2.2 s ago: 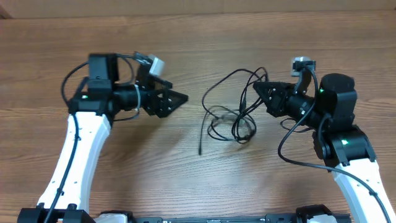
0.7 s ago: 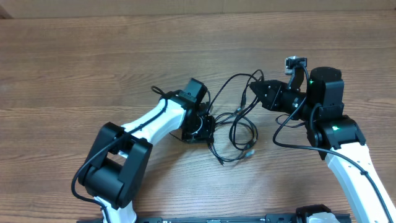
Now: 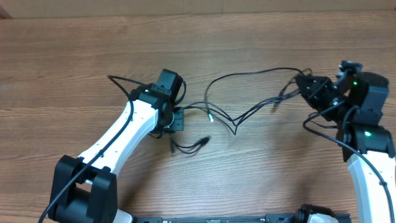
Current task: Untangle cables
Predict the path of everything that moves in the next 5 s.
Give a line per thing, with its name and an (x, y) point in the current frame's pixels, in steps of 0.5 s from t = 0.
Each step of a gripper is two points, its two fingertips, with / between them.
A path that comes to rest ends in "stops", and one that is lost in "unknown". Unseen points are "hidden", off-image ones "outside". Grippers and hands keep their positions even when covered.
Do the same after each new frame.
short black cable: (229, 118) (232, 111) (229, 105) (207, 106) (197, 109) (193, 111) (191, 111) (190, 114) (193, 119) stops
black cable with silver plug: (240, 102) (243, 101) (239, 101) (217, 107) (208, 111) (203, 112) (200, 114) (199, 117) (203, 122) stops
thin black USB cable: (230, 119) (228, 115) (221, 112) (209, 117) (209, 120) (212, 122) (215, 123) (219, 126) (224, 131) stops
robot's left gripper: (170, 127)/(170, 127) (155, 114)/(155, 114) (153, 99)/(154, 99) (141, 104)/(141, 104) (121, 114)/(145, 102) (150, 110)/(173, 103) (202, 106)/(205, 106) (214, 139)/(215, 139) (202, 136)/(207, 136) (217, 126)/(225, 128) (204, 158)/(204, 158)
robot's right gripper: (300, 80)/(300, 80) (323, 92)/(323, 92) (307, 94)/(307, 94) (270, 96)/(270, 96) (253, 88)/(270, 101) (261, 93)/(282, 108) (261, 96)/(282, 112) stops

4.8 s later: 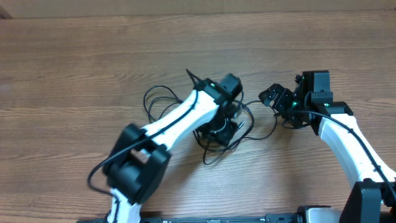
short black cable: (193, 119) (199, 121) (183, 108) (183, 110) (181, 109) (181, 108) (181, 107) (179, 85) (183, 84) stops
black cable with silver plug: (201, 121) (201, 127) (189, 124) (189, 124) (186, 120) (184, 118) (184, 113) (176, 90) (181, 92) (178, 92) (177, 97)
thin black USB cable: (224, 131) (222, 138) (210, 134) (210, 134) (210, 134) (210, 134) (214, 131) (206, 120) (204, 122) (204, 122) (205, 125)
robot's left gripper: (218, 141)/(227, 145) (187, 150)/(188, 150) (162, 110)/(162, 110) (166, 104)/(177, 103) (177, 128)/(190, 127) (171, 151)/(194, 144) (187, 131)/(187, 131) (172, 89)/(172, 89) (163, 87)/(174, 86) (187, 109)/(194, 108) (172, 129)/(179, 129)

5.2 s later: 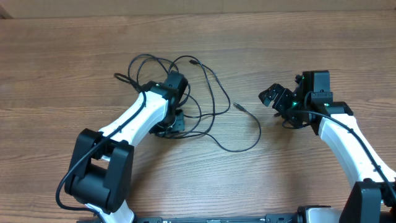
black cable with silver plug: (176, 99) (174, 103) (174, 104) (174, 104) (174, 104) (174, 105) stops
thin black USB cable: (205, 126) (205, 128) (205, 128) (205, 128) (205, 129) (203, 131) (197, 134) stops
robot's left gripper: (165, 133)/(171, 132) (144, 137)/(151, 135) (163, 128)/(167, 127) (182, 130)/(194, 129) (189, 137)/(189, 137) (181, 151)/(181, 151) (159, 155)/(159, 155) (155, 143)/(156, 143) (159, 117)/(175, 113) (164, 119)/(174, 112) (172, 117)/(180, 111)

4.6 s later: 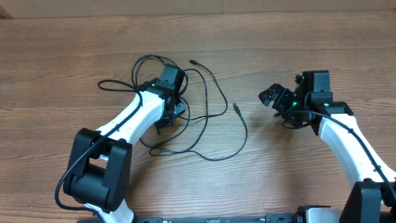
short black cable: (183, 87) (183, 87) (185, 87) (186, 88) (180, 78) (175, 68) (170, 58) (178, 82) (170, 86) (139, 74) (109, 78)
robot's left gripper: (165, 118)/(175, 111) (175, 116)/(180, 112) (183, 120)/(188, 117) (186, 116)/(186, 116) (191, 64)/(191, 64) (173, 13)/(173, 13) outside (157, 44)/(157, 44) (148, 32)/(148, 32) (105, 21)/(105, 21) (70, 17)/(70, 17)

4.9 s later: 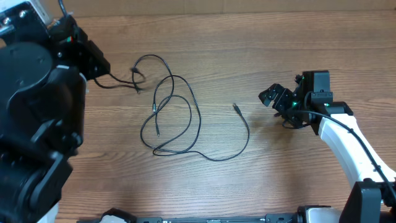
short black cable: (114, 78) (87, 79) (60, 67) (54, 45) (74, 49) (62, 81) (41, 98) (38, 99) (38, 99) (38, 99) (35, 97)
robot's left gripper: (71, 20)/(71, 20) (54, 18)/(55, 18) outside outside (40, 33)/(40, 33) (14, 86)/(14, 86) outside/(10, 96) (19, 101)/(20, 99) (67, 95)/(67, 95) (70, 98)/(72, 97) (59, 100)/(61, 98)

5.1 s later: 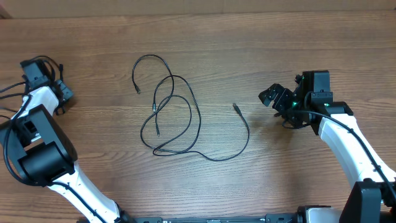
black cable with silver plug: (168, 105) (168, 105) (168, 105) (168, 105) (168, 105) (169, 105) (173, 102) (178, 99) (182, 97) (188, 95) (195, 90)
thin black USB cable: (196, 133) (196, 133) (196, 133) (196, 133) (196, 133) (196, 132) (200, 130) (203, 127) (206, 125) (209, 124) (210, 121)
robot's left gripper: (57, 101)/(60, 99) (72, 83)/(78, 78) (111, 91)/(120, 84) (138, 117)/(151, 112) (139, 123)/(147, 121) (145, 127)/(145, 127) (150, 125)/(150, 125) (167, 117)/(167, 117) (178, 114)/(178, 114) (194, 104)/(194, 104) (202, 95)/(202, 95)
robot's right gripper: (261, 97)/(282, 112) (261, 97)/(282, 112) (261, 97)/(282, 112) (261, 97)/(282, 112) (261, 97)/(282, 112) (261, 97)/(282, 112) (261, 97)/(282, 112) (261, 96)/(282, 111) (252, 97)/(270, 112) (244, 107)/(259, 124) (248, 122)/(256, 131)

